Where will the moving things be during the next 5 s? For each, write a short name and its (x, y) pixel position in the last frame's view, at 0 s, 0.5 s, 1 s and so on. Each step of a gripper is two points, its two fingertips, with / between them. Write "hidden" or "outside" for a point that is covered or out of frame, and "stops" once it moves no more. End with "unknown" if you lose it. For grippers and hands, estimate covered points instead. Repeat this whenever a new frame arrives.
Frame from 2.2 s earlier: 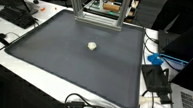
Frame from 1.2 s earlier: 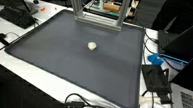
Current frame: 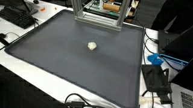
wooden dough roller: (112, 7) (112, 7) (112, 7) (112, 7) (112, 7) (112, 7) (112, 7) (111, 4) (109, 6) (107, 12) (105, 17)

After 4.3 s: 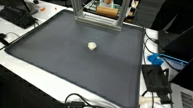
wooden dough roller: (108, 9) (107, 14) (104, 21) (102, 28) (99, 35) (97, 37) (94, 40) (90, 41) (88, 43) (90, 43) (93, 42)
gripper: outside outside outside (101, 6)/(108, 8) (98, 15)/(103, 18) (94, 19)/(98, 23) (93, 22)/(97, 27) (91, 24)/(94, 28) (89, 25)/(91, 30) (90, 25)/(93, 30) (92, 25)/(95, 29)

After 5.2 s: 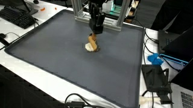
wooden dough roller: (94, 42) (97, 41) (98, 40) (96, 41) (95, 41) (94, 40) (93, 40) (94, 41) (94, 43) (95, 44) (95, 45)
gripper: (93, 25)/(96, 29) (97, 25)/(100, 29) (96, 25)/(101, 29) (94, 25)/(101, 28) (91, 25)/(100, 26) (90, 25)/(98, 25) (90, 26)/(98, 25) (91, 27)/(99, 27) (92, 28)/(100, 28) (93, 29)/(100, 29) (93, 30)/(101, 31)

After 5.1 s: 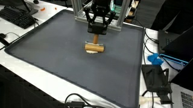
wooden dough roller: (95, 46) (94, 47) (92, 49) (89, 47) (87, 45) (91, 45) (89, 46) (89, 46) (92, 46) (94, 45) (98, 45)
gripper: (93, 30)/(101, 31) (94, 31)/(102, 33) (92, 32)/(100, 35) (86, 31)/(93, 35) (88, 24)/(92, 29) (92, 26)/(95, 31) (91, 28)/(92, 33) (90, 28)/(91, 33) (92, 27)/(94, 32) (94, 27)/(96, 32) (99, 27)/(101, 32)

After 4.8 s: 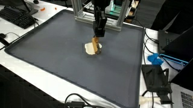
wooden dough roller: (96, 45) (102, 44) (101, 44) (99, 45) (95, 46) (91, 46) (86, 46) (86, 46) (87, 46) (91, 46) (95, 45)
gripper: (97, 27)/(99, 32) (103, 27)/(105, 32) (103, 27)/(106, 32) (101, 28)/(103, 33) (97, 28)/(98, 33) (93, 28)/(94, 33) (89, 28)/(89, 33) (89, 28)/(89, 33) (89, 28)/(89, 33) (91, 28)/(93, 33) (96, 27)/(98, 32)

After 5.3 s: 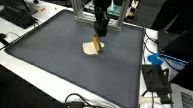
wooden dough roller: (97, 44) (104, 43) (103, 43) (96, 45) (87, 45) (86, 46) (86, 46) (87, 45) (91, 44) (96, 43) (99, 41)
gripper: (98, 27)/(100, 32) (104, 26)/(107, 31) (103, 27)/(106, 31) (96, 27)/(99, 33) (90, 28)/(92, 34) (89, 29)/(91, 34) (90, 29)/(91, 34) (89, 28)/(91, 33) (91, 27)/(94, 32) (96, 26)/(99, 31) (98, 25)/(102, 30)

